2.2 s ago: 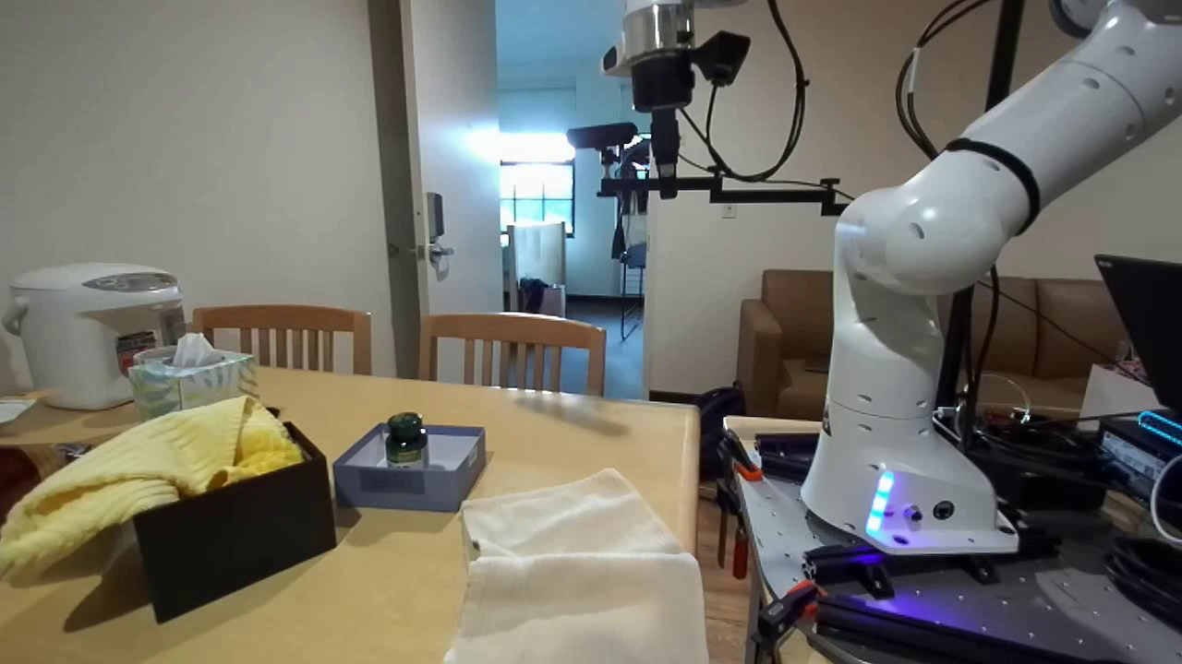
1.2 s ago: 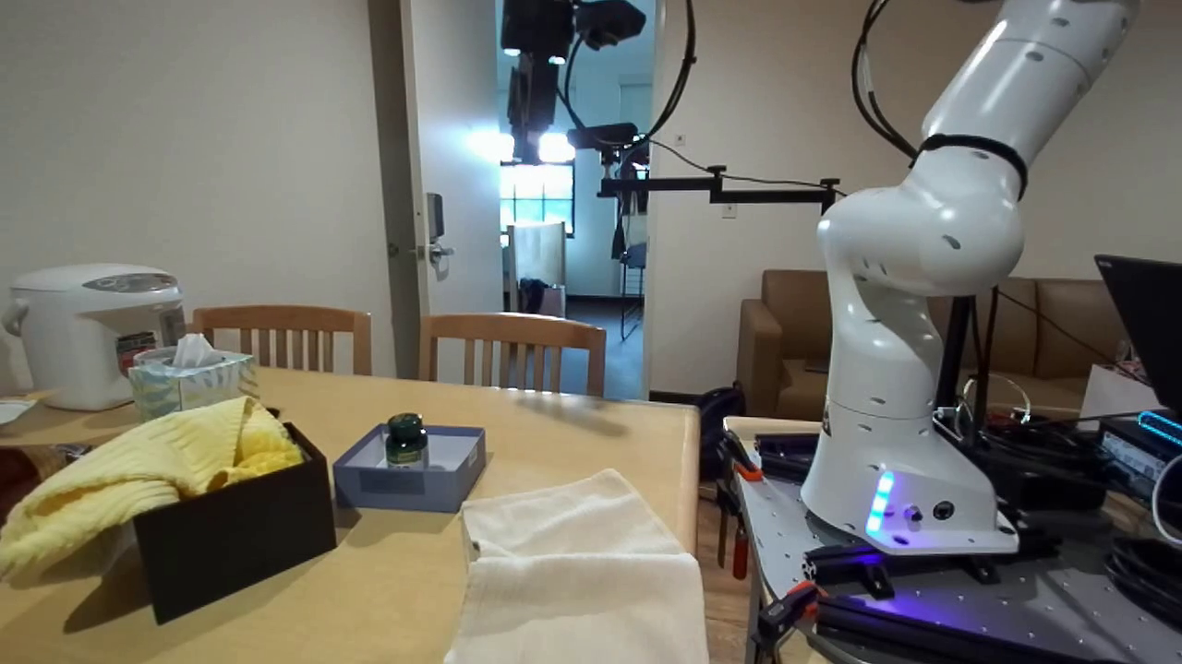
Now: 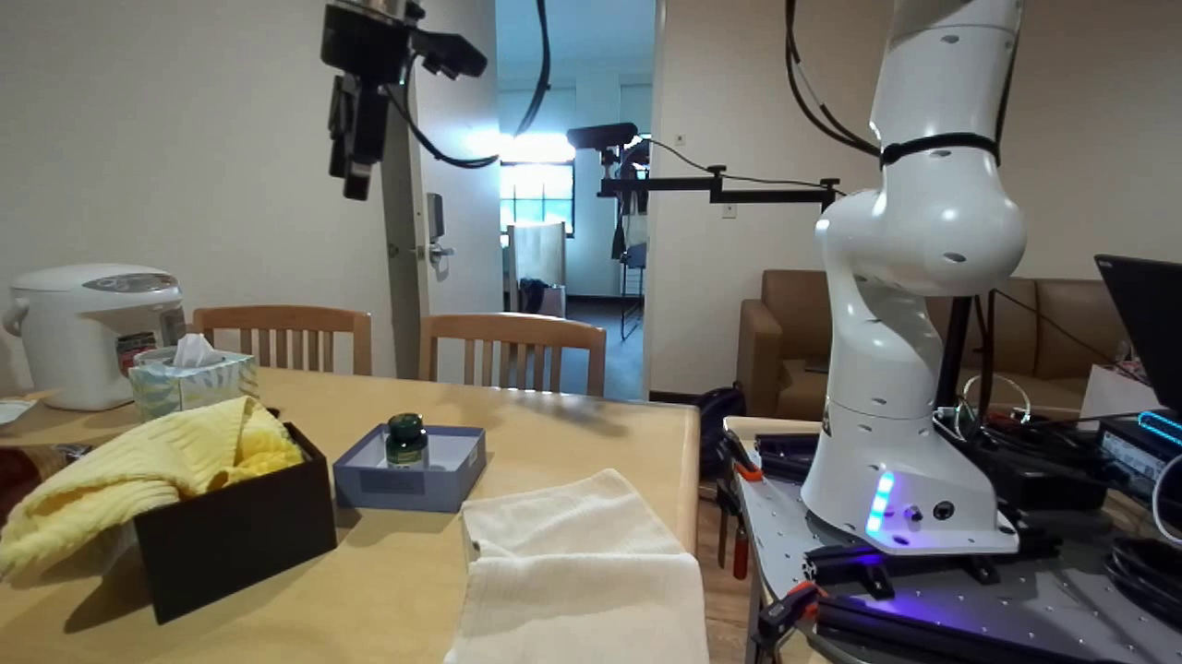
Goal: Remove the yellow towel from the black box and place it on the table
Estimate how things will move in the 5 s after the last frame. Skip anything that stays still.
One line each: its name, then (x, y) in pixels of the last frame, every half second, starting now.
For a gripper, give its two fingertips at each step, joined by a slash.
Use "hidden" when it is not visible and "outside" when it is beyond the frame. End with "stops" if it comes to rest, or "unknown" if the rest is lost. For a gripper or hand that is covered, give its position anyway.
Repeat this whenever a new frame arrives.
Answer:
yellow towel: (155, 472) (155, 472) (155, 472) (155, 472) (155, 472) (155, 472) (155, 472) (152, 469) (157, 436) (187, 394) (231, 343)
gripper: (340, 176)/(353, 197) (216, 234)/(235, 252) (215, 309)/(245, 316) (231, 329)/(262, 330) (243, 397)/(276, 393) (230, 405)/(264, 406) (243, 418)/(263, 420) (248, 414)/(251, 414) (239, 360)/(242, 360) (245, 271)/(247, 271) (277, 203)/(279, 203)

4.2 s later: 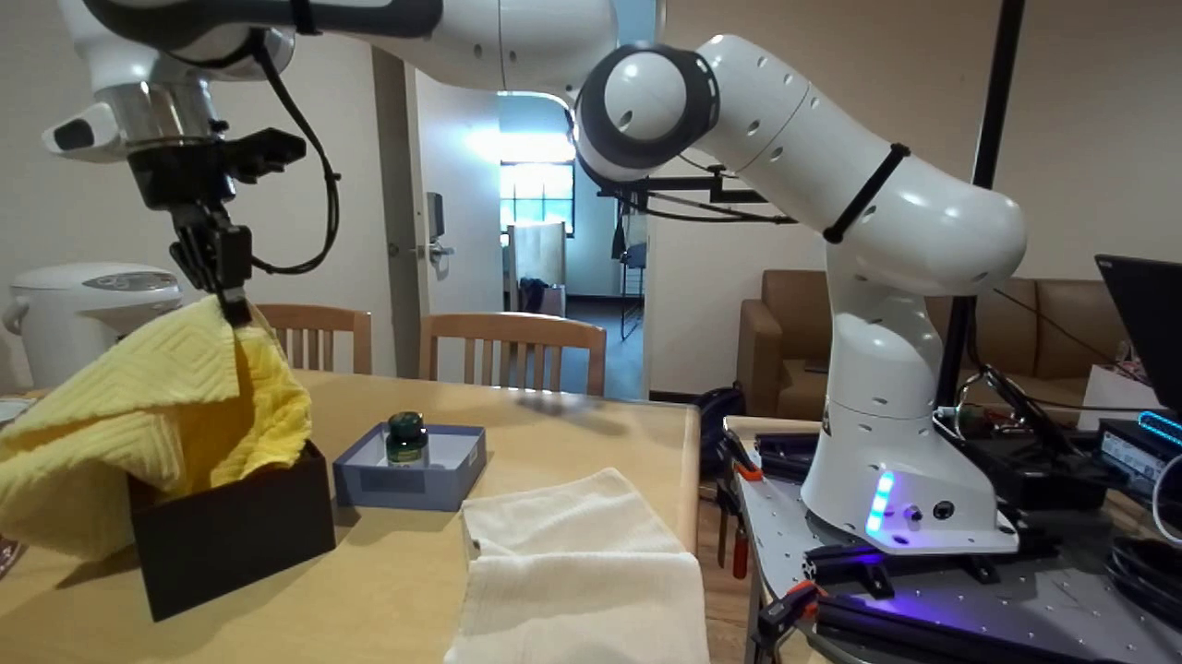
yellow towel: (159, 422) (207, 375) (246, 321) (291, 283) (332, 276) (367, 287) (401, 301) (391, 332) (381, 364) (375, 384) (377, 378)
gripper: (239, 323)/(242, 322) (254, 242)/(257, 241) (290, 179)/(291, 178) (315, 127)/(316, 126) (365, 122)/(364, 120) (408, 132)/(406, 131) (391, 174)/(390, 173) (376, 276)/(375, 275) (403, 309)/(402, 307) (401, 330)/(401, 330) (408, 296)/(409, 295)

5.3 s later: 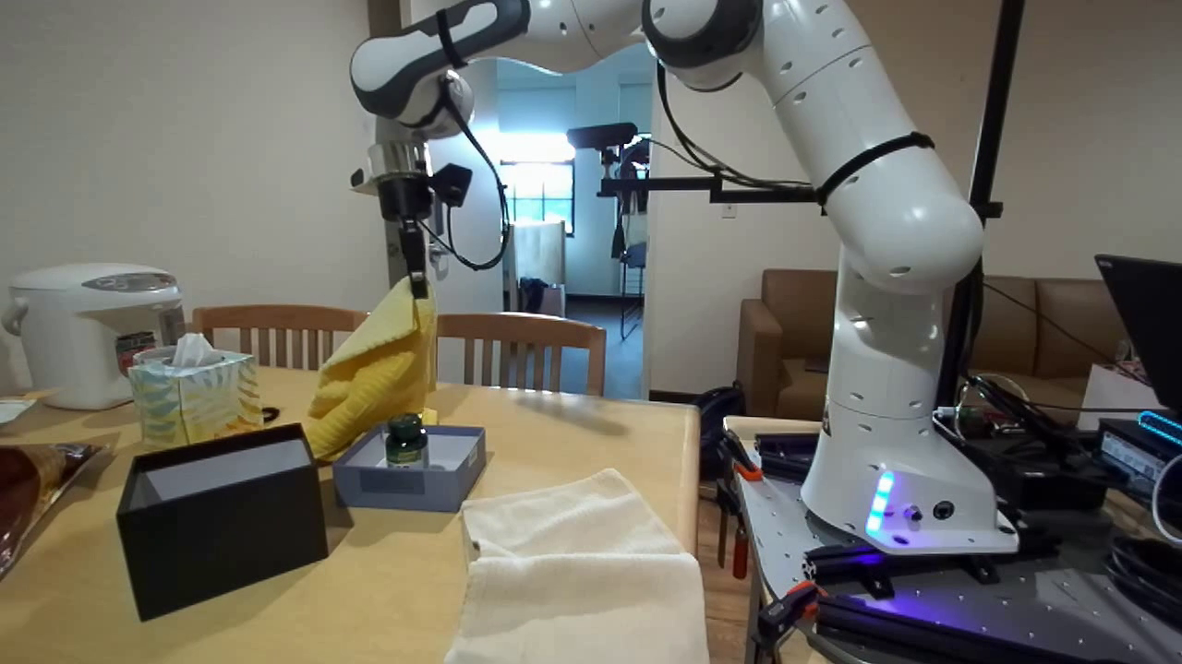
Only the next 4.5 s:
yellow towel: (379, 376) (389, 397) (390, 403) (381, 416) (362, 419) (342, 413) (331, 405) stops
gripper: (421, 297)/(421, 297) (430, 339)/(430, 338) (438, 349)/(438, 349) (404, 382)/(404, 382) (386, 396)/(387, 396) (360, 391)/(360, 393) (348, 382)/(350, 390) (310, 318)/(311, 333) (301, 281)/(304, 290) (311, 239)/(334, 223)

